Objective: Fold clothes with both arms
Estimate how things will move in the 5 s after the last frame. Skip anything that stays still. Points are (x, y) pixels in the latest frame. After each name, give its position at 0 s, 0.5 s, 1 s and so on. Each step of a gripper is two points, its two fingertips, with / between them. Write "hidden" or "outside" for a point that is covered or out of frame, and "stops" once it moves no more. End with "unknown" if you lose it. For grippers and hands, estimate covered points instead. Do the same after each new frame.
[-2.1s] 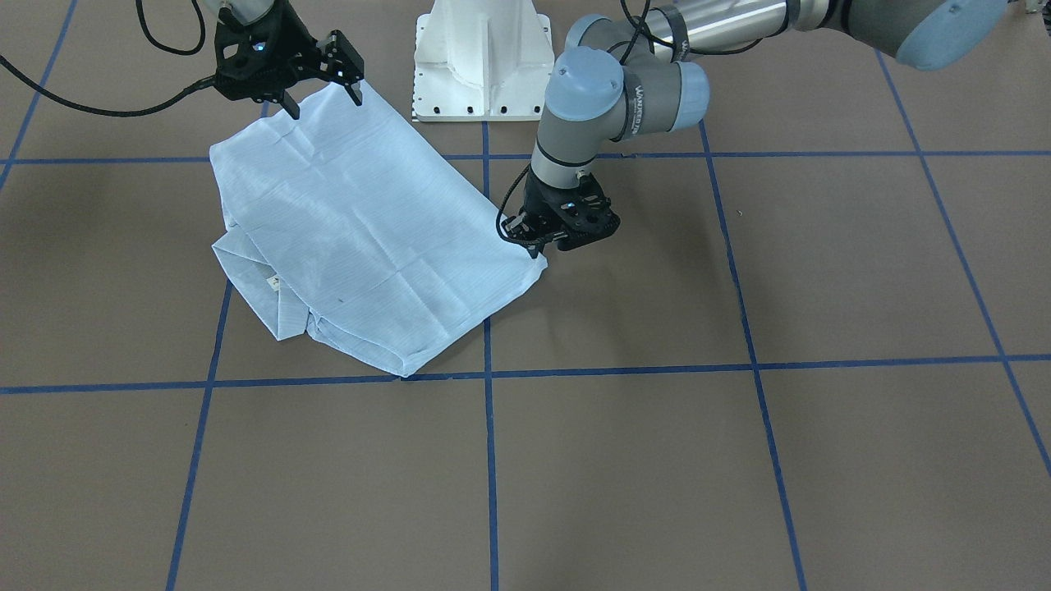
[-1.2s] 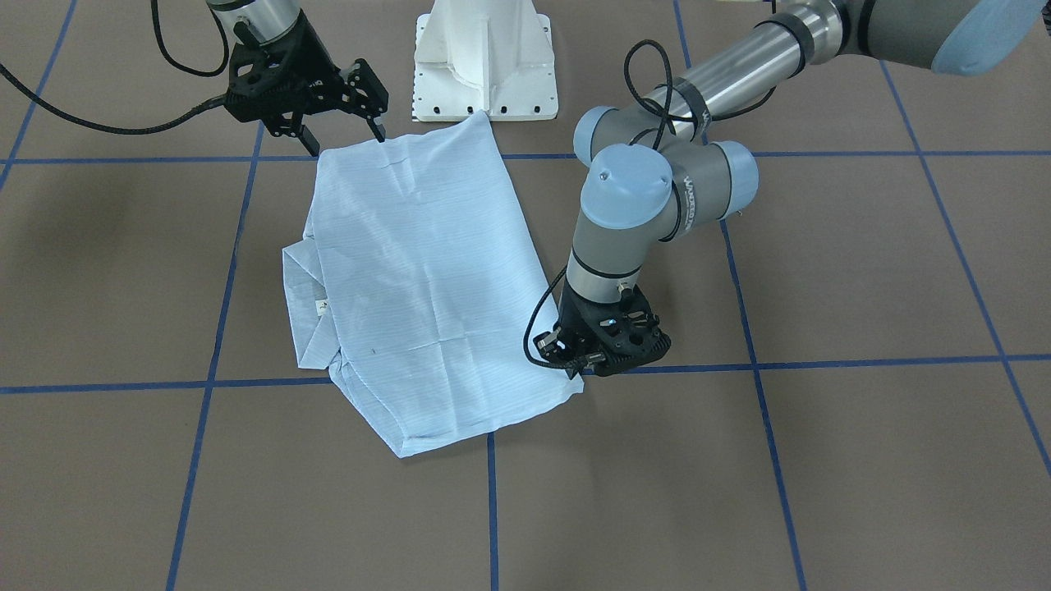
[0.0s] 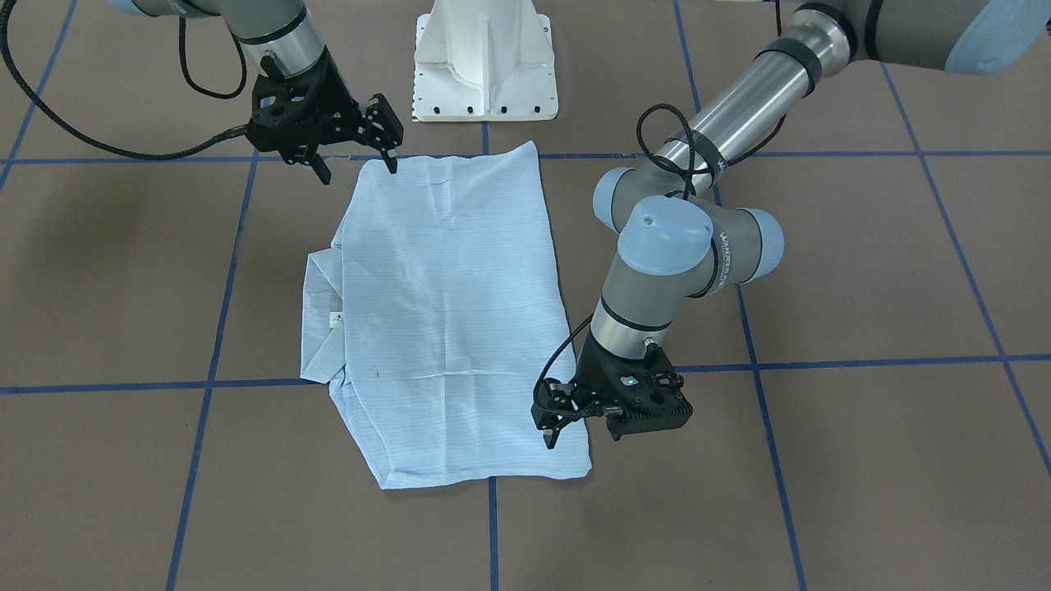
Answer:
robot's left gripper: (605, 440)/(554, 445) (626, 355)/(565, 357) (608, 233)/(557, 235) (553, 171)/(510, 178) (543, 151)/(504, 158) (541, 155)/(507, 162) (536, 158)/(509, 163) (528, 158)/(514, 161) (518, 162)/(518, 162) stops
robot's right gripper: (392, 170)/(331, 181) (392, 168)/(332, 178) (398, 161)/(339, 171) (399, 158)/(340, 169) (400, 157)/(341, 168) (400, 157)/(341, 168) (400, 157)/(341, 168) (399, 157)/(340, 169) (402, 156)/(343, 167) (415, 157)/(361, 156) (417, 171)/(371, 156)

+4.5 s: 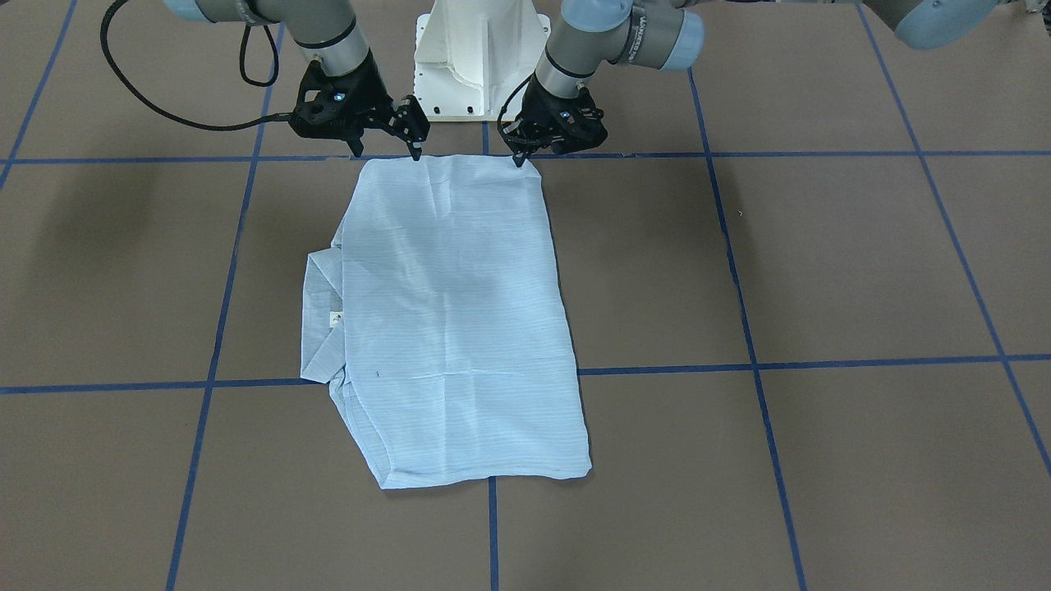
light blue shirt: (448, 325) (448, 325) (448, 325) (448, 325) (448, 325) (448, 325) (449, 325) (449, 322) (450, 320) (455, 265) (458, 238)
robot's left gripper: (517, 165)/(517, 165) (519, 167)/(518, 167) (520, 169)/(519, 169) (520, 170)/(519, 170) (520, 171)/(520, 171) (521, 171)/(520, 171) (521, 172)/(520, 172) (522, 175)/(522, 175) (524, 149)/(524, 149) (533, 85)/(533, 85) (544, 59)/(544, 59)
robot's right gripper: (416, 158)/(363, 155) (417, 173)/(371, 157) (411, 178)/(366, 161) (413, 175)/(368, 158) (413, 175)/(368, 158) (412, 176)/(369, 160) (404, 175)/(383, 167) (400, 168)/(399, 168) (406, 155)/(405, 154) (419, 89)/(418, 89) (415, 76)/(414, 76)

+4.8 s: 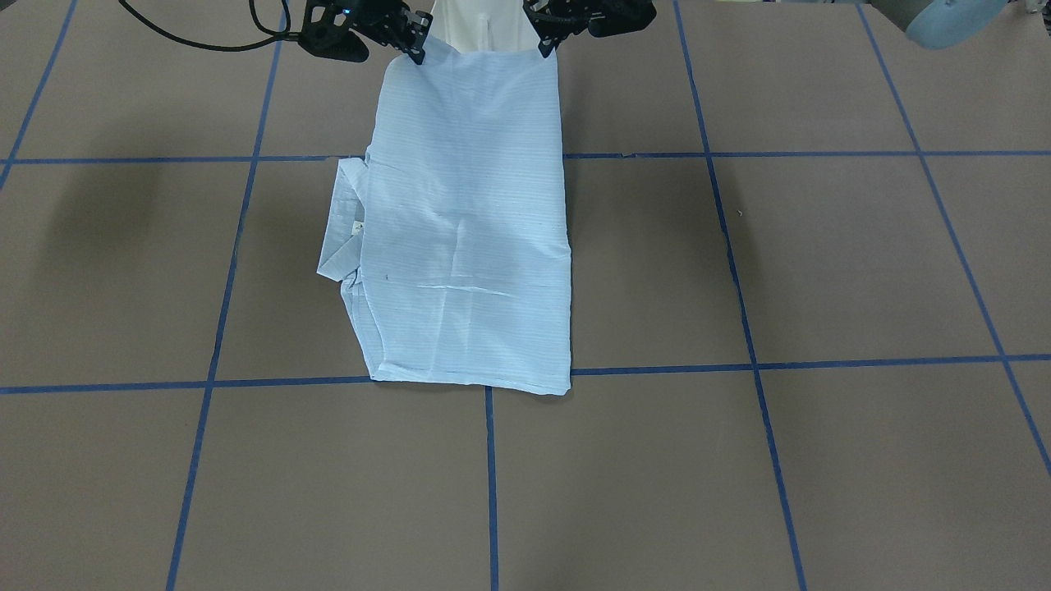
light blue shirt: (458, 230) (458, 252) (458, 275) (458, 293) (458, 297) stops
robot's left gripper: (543, 57)/(543, 57) (539, 103)/(538, 103) (553, 208)/(553, 208) (559, 295)/(558, 295) (560, 322)/(559, 322) (559, 323)/(558, 323) (577, 316)/(538, 326) (622, 315)/(565, 327) (700, 308)/(639, 313) (721, 308)/(659, 314) (729, 308)/(668, 314)
robot's right gripper: (420, 62)/(419, 61) (395, 125)/(394, 125) (390, 200)/(389, 200) (387, 259)/(385, 259) (395, 307)/(394, 306) (399, 318)/(398, 318) (418, 325)/(387, 319) (438, 320)/(380, 311) (478, 301)/(419, 304) (503, 336)/(445, 341) (486, 378)/(426, 385)

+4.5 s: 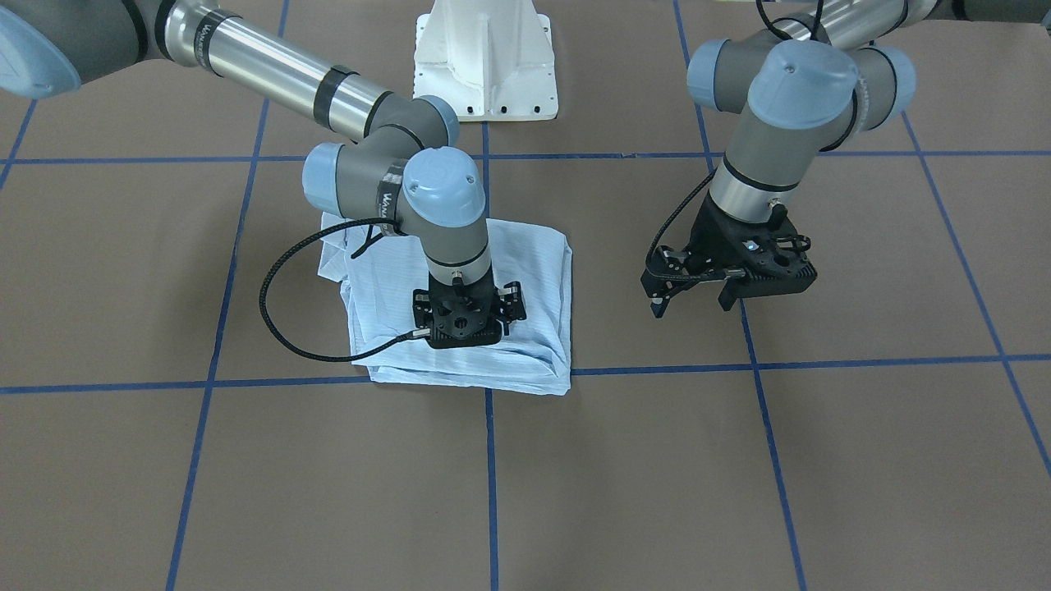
robot's left gripper: (723, 308)/(660, 314) (729, 308)/(668, 314) (735, 309)/(673, 316) (810, 297)/(745, 299) (1012, 275)/(934, 268) outside outside outside outside outside outside
robot's right gripper: (502, 338)/(444, 344) (484, 384)/(423, 391) (455, 428)/(389, 437) (309, 428)/(234, 444) (104, 381)/(21, 407) outside outside outside outside outside outside

